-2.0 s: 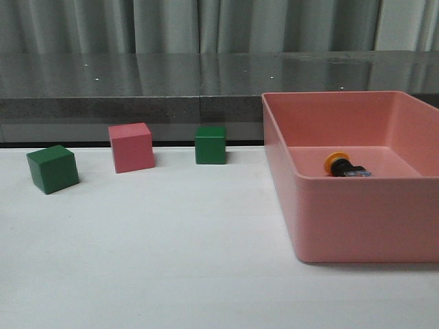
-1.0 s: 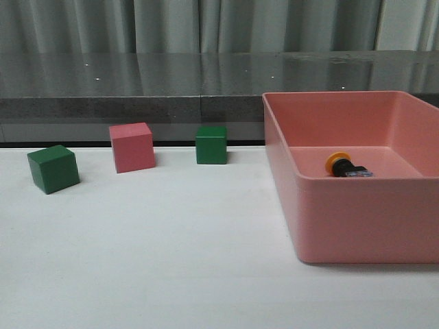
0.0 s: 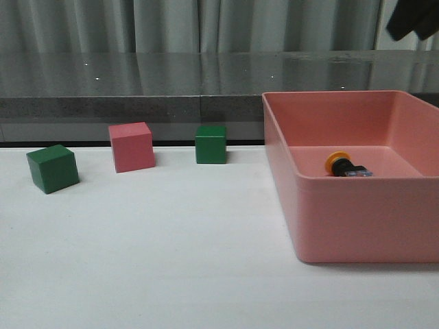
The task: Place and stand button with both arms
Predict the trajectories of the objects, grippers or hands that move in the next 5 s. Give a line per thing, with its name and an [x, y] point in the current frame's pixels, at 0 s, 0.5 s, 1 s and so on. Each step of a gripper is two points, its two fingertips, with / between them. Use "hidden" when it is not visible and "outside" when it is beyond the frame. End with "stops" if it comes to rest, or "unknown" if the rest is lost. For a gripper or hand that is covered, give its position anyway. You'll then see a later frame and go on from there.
yellow-capped push button: [348, 167] [348, 167] [348, 167] [347, 167] [310, 134] [213, 102] [162, 181] [159, 213] stops
robot's right gripper: [387, 38]/[416, 39] [342, 133]/[383, 132] [340, 182]/[375, 182] [346, 182]/[369, 182] [343, 98]/[366, 98] [224, 84]/[235, 78] [167, 195]/[172, 182] [173, 223]/[177, 208] [172, 228]/[178, 207] [196, 118]/[208, 108] outside

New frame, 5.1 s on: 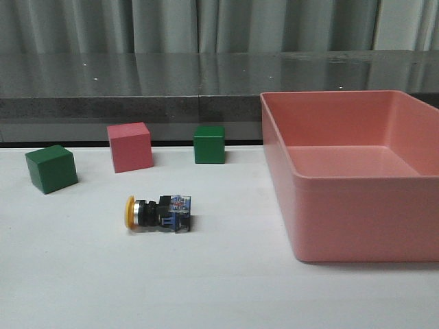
robot's left gripper: outside outside outside outside [21, 62]/[32, 61] [80, 90]/[101, 87] [129, 148]/[123, 168] [144, 162]/[142, 182] [144, 181]/[142, 203] [155, 205]/[153, 232] [157, 215]/[156, 229]

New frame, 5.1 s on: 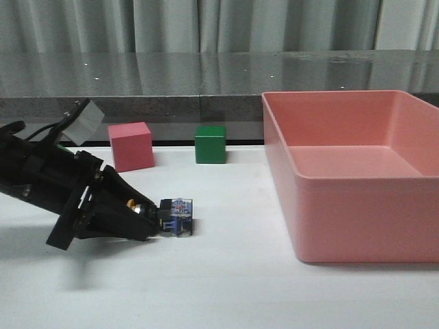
yellow-capped push button: [160, 217] [138, 167] [104, 136] [97, 170] [103, 198] [105, 200] stops
robot's left gripper: [157, 216]/[156, 230] [127, 142]/[121, 155] [92, 121]/[78, 135] [98, 155]/[82, 169] [101, 179]/[86, 194] [103, 182]/[88, 197] [117, 155]/[98, 184] [90, 51]/[87, 80] outside outside outside

